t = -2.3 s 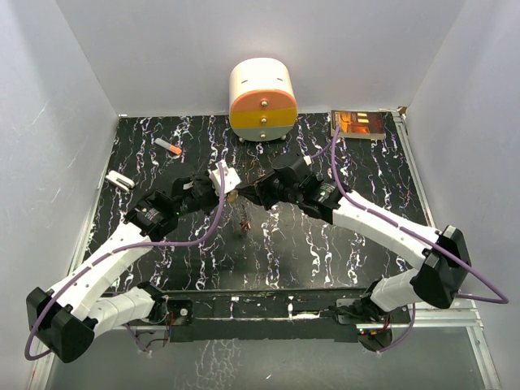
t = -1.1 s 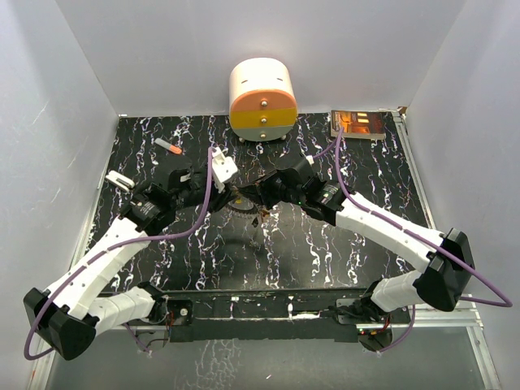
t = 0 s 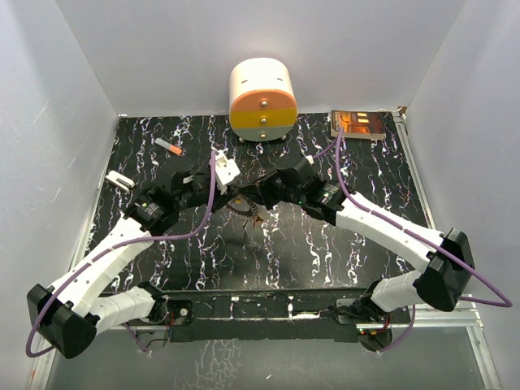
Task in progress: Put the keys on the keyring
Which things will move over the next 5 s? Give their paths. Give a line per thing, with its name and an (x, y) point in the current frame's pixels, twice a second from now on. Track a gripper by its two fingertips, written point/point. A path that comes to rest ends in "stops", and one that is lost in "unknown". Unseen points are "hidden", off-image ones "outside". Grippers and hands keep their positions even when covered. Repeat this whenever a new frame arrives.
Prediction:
large metal keyring with keys: (244, 202) (245, 202) (245, 202) (244, 205) (242, 216) (245, 222) (249, 227) (262, 250) (270, 254) stops
yellow-headed key: (238, 199) (239, 197) (239, 197) (237, 199) (236, 203) (241, 209) (246, 221) (265, 254) (282, 262) stops
robot's left gripper: (236, 188)/(239, 192) (238, 190)/(238, 191) (238, 190)/(238, 190) (237, 192)/(237, 192) (238, 200)/(238, 200) (243, 203)/(243, 204) (250, 200)/(250, 200) (227, 195)/(227, 196) (222, 195)/(222, 196) (232, 203)/(237, 211) (225, 202)/(232, 210)
robot's right gripper: (240, 188)/(241, 190) (240, 187)/(240, 189) (240, 187)/(240, 189) (242, 182)/(244, 188) (270, 181)/(276, 196) (286, 185)/(292, 183) (267, 210)/(269, 204) (273, 222)/(276, 218) (285, 234)/(295, 232) (296, 268)/(303, 268) (284, 264)/(290, 262)

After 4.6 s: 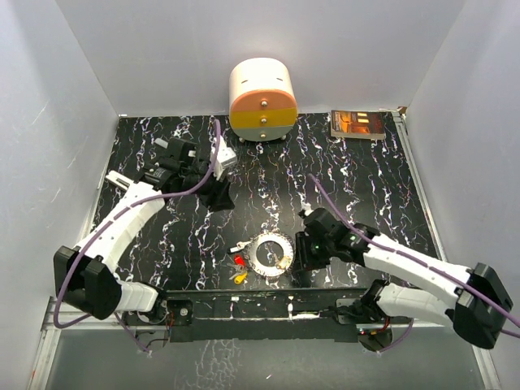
yellow-headed key: (282, 262) (281, 262) (281, 262) (278, 260) (277, 261) (276, 260) (271, 262) stops
robot's left gripper: (229, 198)/(235, 207) (222, 202)/(230, 209) (222, 205)/(229, 211) (217, 203)/(224, 209) (207, 200)/(216, 206) stops
robot's right gripper: (293, 269)/(300, 268) (284, 265)/(290, 263) (277, 260)/(279, 259) (273, 249)/(278, 246) (282, 260)/(287, 258) (280, 269)/(285, 266) (280, 268)/(285, 265) (277, 263)/(279, 262) (272, 252)/(274, 251) (276, 259)/(280, 256) (280, 266)/(282, 264)

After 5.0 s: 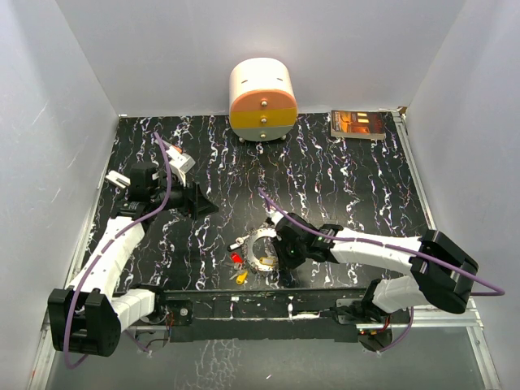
large metal keyring with keys: (266, 250) (267, 246) (268, 243) (269, 243) (270, 243) (269, 241) (267, 239) (271, 243) (275, 247) (278, 251) (278, 251)
yellow-headed key: (267, 261) (272, 255) (276, 251) (277, 251) (278, 251) (277, 248) (276, 243) (279, 249) (283, 255) (286, 261) (286, 261)
robot's left gripper: (208, 201)/(218, 207) (211, 202)/(220, 208) (225, 187)/(233, 195) (226, 185)/(235, 194) (226, 186)/(235, 196) (226, 187)/(235, 196) (225, 187)/(234, 196) (228, 187)/(236, 196) (235, 187)/(241, 197) stops
robot's right gripper: (280, 266)/(282, 264) (282, 251)/(283, 250) (278, 226)/(280, 225) (285, 241)/(293, 237) (289, 251)/(295, 248) (289, 254)/(294, 252) (290, 247)/(291, 246) (282, 235)/(284, 234) (272, 226)/(273, 225) (293, 252)/(300, 250) (293, 266)/(299, 264)

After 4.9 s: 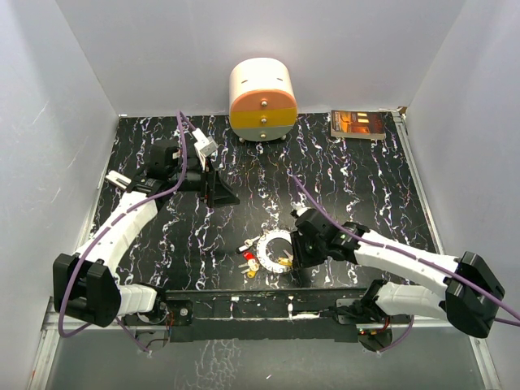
large metal keyring with keys: (278, 251) (278, 251) (279, 250) (272, 249) (264, 247) (255, 247) (246, 246) (243, 246) (244, 244) (243, 243) (246, 238)
yellow-headed key: (286, 261) (285, 261) (284, 260) (277, 252) (269, 244) (258, 241) (250, 239) (246, 237) (245, 233) (245, 230) (246, 227)
robot's left gripper: (233, 191)/(240, 200) (232, 191)/(239, 200) (232, 191)/(239, 200) (236, 177)/(242, 188) (243, 188)/(244, 203) (245, 195)/(243, 209) (244, 200)/(240, 214) (244, 212)/(238, 222) (246, 218)/(242, 226) (245, 222)/(245, 223) (245, 223)/(245, 224)
robot's right gripper: (294, 265)/(300, 263) (289, 266)/(295, 264) (292, 268)/(294, 267) (281, 239)/(282, 238) (268, 239)/(269, 237) (256, 237)/(257, 235) (251, 235)/(251, 233) (246, 233)/(247, 231) (245, 230)/(245, 228) (246, 228)/(246, 226) (248, 223)/(249, 221)

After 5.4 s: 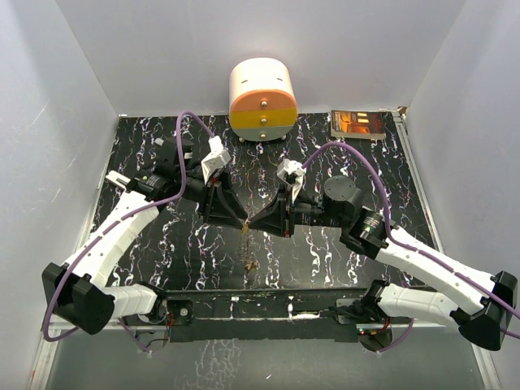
large metal keyring with keys: (246, 240) (248, 243) (249, 243) (251, 238) (254, 233) (254, 232) (255, 231) (256, 230) (255, 230) (255, 228) (250, 218)
yellow-headed key: (245, 227) (246, 227) (248, 226) (250, 223) (252, 220) (252, 219) (245, 220) (241, 220) (241, 217) (241, 212) (240, 200)
robot's left gripper: (247, 218)/(244, 225) (248, 222)/(248, 222) (248, 221)/(248, 221) (249, 221)/(249, 221) (249, 220)/(249, 220) (251, 209)/(250, 221) (251, 216)/(251, 216) (250, 215)/(250, 216) (251, 213)/(251, 213) (251, 207)/(251, 207) (251, 197)/(251, 197)
robot's right gripper: (248, 223)/(249, 221) (248, 223)/(249, 221) (252, 221)/(252, 219) (258, 215)/(258, 213) (256, 213)/(256, 212) (254, 212)/(255, 211) (251, 210)/(252, 209) (256, 208)/(257, 207) (255, 210)/(256, 209) (262, 202)/(283, 193) (290, 205)/(319, 209)

